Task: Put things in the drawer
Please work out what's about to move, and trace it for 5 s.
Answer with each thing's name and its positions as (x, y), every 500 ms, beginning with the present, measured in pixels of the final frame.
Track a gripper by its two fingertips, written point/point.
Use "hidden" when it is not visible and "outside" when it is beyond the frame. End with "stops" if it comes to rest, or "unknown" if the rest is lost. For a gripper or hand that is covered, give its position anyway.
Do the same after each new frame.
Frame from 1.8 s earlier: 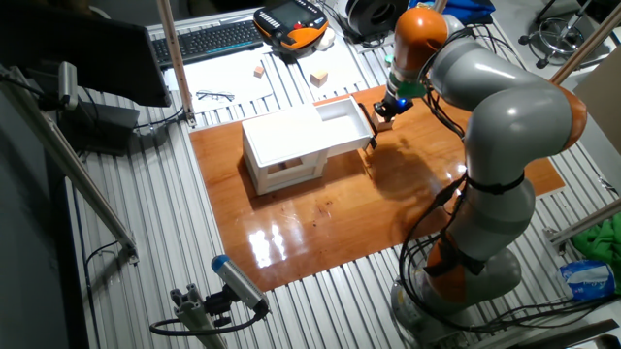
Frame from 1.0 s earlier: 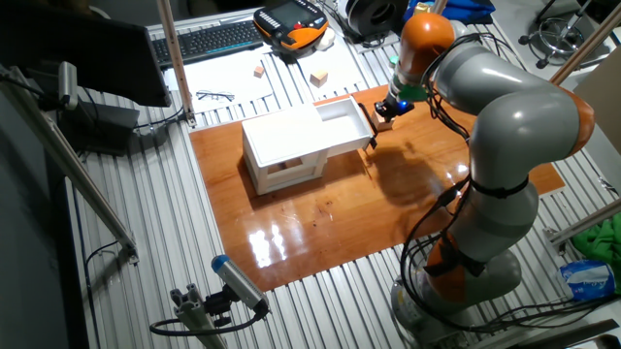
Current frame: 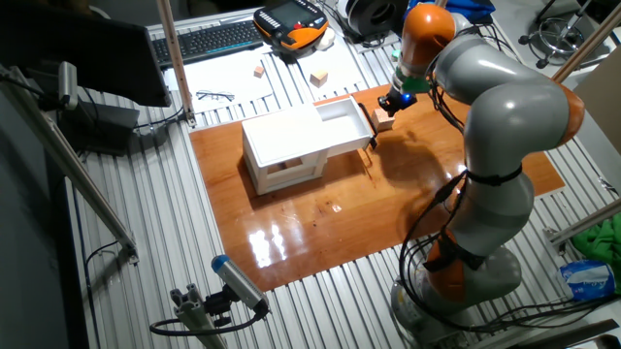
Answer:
gripper: (389, 115)/(389, 115) (389, 110)/(389, 110) (387, 103)/(387, 103) (384, 103)/(384, 103) (384, 104)/(384, 104) (381, 105)/(386, 104) (377, 107)/(391, 105) (374, 108)/(396, 105) (373, 111)/(396, 108) (374, 114)/(396, 110) (374, 116)/(396, 112)

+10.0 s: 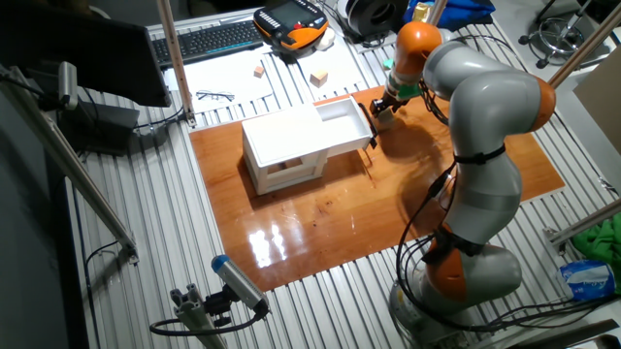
wooden cube block: (382, 119) (382, 119) (382, 119) (382, 119) (383, 116) (384, 111) (385, 108) stops
gripper: (374, 115)/(390, 111) (374, 116)/(390, 112) (375, 117)/(389, 113) (375, 117)/(389, 113) (375, 112)/(390, 109) (378, 105)/(393, 102) stops

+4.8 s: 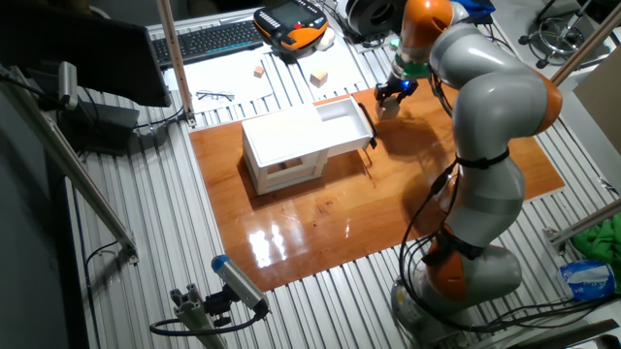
wooden cube block: (387, 109) (386, 103) (386, 97) (384, 91) (374, 91) (364, 95) (358, 102) (356, 104) (356, 105) (351, 107) (347, 110)
gripper: (379, 104)/(395, 102) (383, 97)/(399, 95) (380, 91)/(396, 89) (373, 86)/(390, 83) (363, 86)/(381, 83) (354, 91)/(371, 87) (349, 98)/(366, 94) (347, 102)/(364, 98) (347, 102)/(365, 97) (344, 103)/(361, 99) (340, 106)/(356, 101)

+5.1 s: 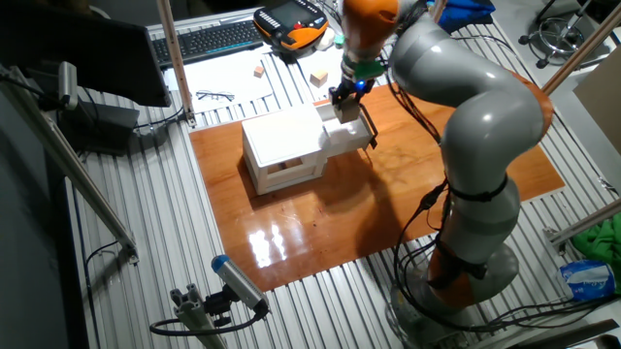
wooden cube block: (346, 111) (345, 114) (343, 118) (342, 120) (341, 122) (340, 123) (340, 124) stops
gripper: (339, 107)/(356, 101) (338, 110)/(354, 104) (335, 114)/(352, 109) (334, 116)/(351, 111) (333, 118)/(349, 113) (332, 119)/(348, 115) stops

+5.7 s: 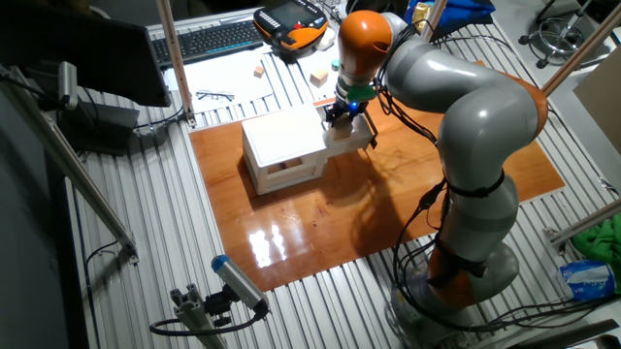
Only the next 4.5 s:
gripper: (332, 123)/(348, 120) (331, 124)/(350, 119) (332, 120)/(351, 115) (338, 111)/(350, 109) (352, 102)/(354, 101) (363, 104)/(363, 104) (370, 106)/(370, 106) (371, 109)/(371, 109) (369, 111)/(372, 110) (366, 113)/(374, 111)

